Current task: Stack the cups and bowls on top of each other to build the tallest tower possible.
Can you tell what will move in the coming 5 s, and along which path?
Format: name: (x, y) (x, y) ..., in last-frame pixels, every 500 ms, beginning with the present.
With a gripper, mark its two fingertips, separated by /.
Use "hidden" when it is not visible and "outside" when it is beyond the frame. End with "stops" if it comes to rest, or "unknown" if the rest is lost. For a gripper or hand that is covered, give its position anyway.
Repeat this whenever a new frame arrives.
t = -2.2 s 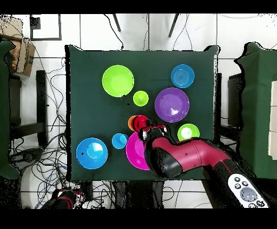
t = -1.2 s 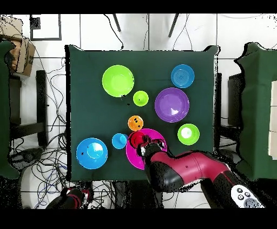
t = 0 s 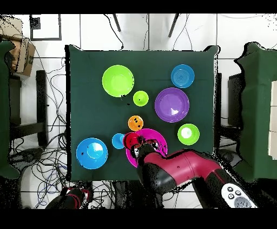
red cup: (132, 141) (132, 142) (138, 147) (142, 151) (141, 150) (145, 150) (146, 145) stops
gripper: (140, 137)/(140, 137) (141, 139)/(141, 139) (149, 146)/(149, 146) (149, 148)/(149, 148) (148, 148)/(148, 148) (143, 149)/(152, 147) (143, 149)/(151, 147) (143, 149)/(151, 147) (138, 150)/(147, 148) (130, 152)/(138, 149) (125, 149)/(133, 146)

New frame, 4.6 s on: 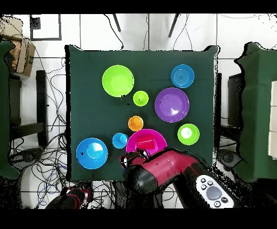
gripper: (128, 152)/(136, 149) (125, 147)/(133, 144) (125, 133)/(134, 132) (121, 128)/(130, 126) (107, 130)/(115, 128) (108, 129)/(116, 127) (118, 132)/(126, 131) (120, 133)/(129, 132) (122, 133)/(130, 132) (128, 132)/(137, 132) (129, 130)/(138, 130)

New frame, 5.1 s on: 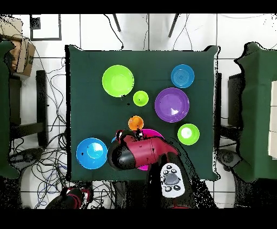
gripper: (129, 129)/(138, 129) (127, 124)/(136, 124) (122, 124)/(131, 124) (123, 123)/(132, 123) (125, 124)/(134, 124) (127, 124)/(135, 124) (126, 121)/(135, 121) (127, 117)/(135, 117) (127, 121)/(135, 121) (126, 122)/(134, 122) (131, 123)/(131, 123)

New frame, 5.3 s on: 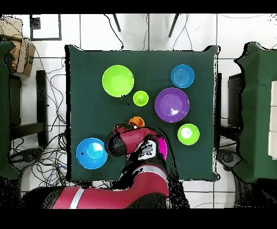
orange cup: (137, 124) (138, 124) (139, 122) (139, 121) (140, 122) (139, 122) hidden hidden hidden hidden (123, 80)
gripper: (131, 123)/(131, 123) (132, 122)/(132, 122) (134, 121)/(134, 121) (134, 119)/(134, 119) (135, 120)/(135, 120) (134, 121)/(134, 121) (132, 121)/(132, 121) (127, 113)/(127, 113) (117, 89)/(117, 89) (117, 76)/(117, 76) (122, 77)/(122, 77)

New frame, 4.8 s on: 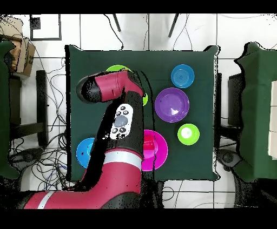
orange cup: (123, 77) (124, 84) (121, 86) (121, 84) (120, 82) (119, 81) (118, 83) (118, 87) (118, 89) (117, 90) (116, 91)
gripper: (120, 75)/(120, 75) (122, 82)/(122, 82) (119, 84)/(119, 84) (119, 80)/(119, 80) (118, 79)/(118, 79) (115, 77)/(115, 77) (113, 77)/(113, 77) (115, 83)/(115, 83) (114, 87)/(114, 87) stops

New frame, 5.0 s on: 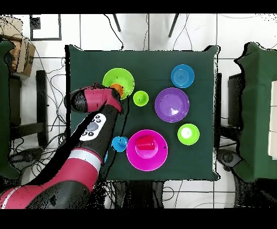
orange cup: (116, 91) (116, 90) (116, 89) (116, 88) (116, 88) (117, 88) (118, 88) (120, 88) stops
gripper: (113, 87)/(113, 87) (113, 86)/(113, 86) (114, 85)/(114, 85) (114, 85)/(114, 85) (114, 85)/(114, 85) (114, 85)/(114, 85) (115, 84)/(115, 84) (117, 84)/(117, 84) (114, 82)/(121, 85) stops

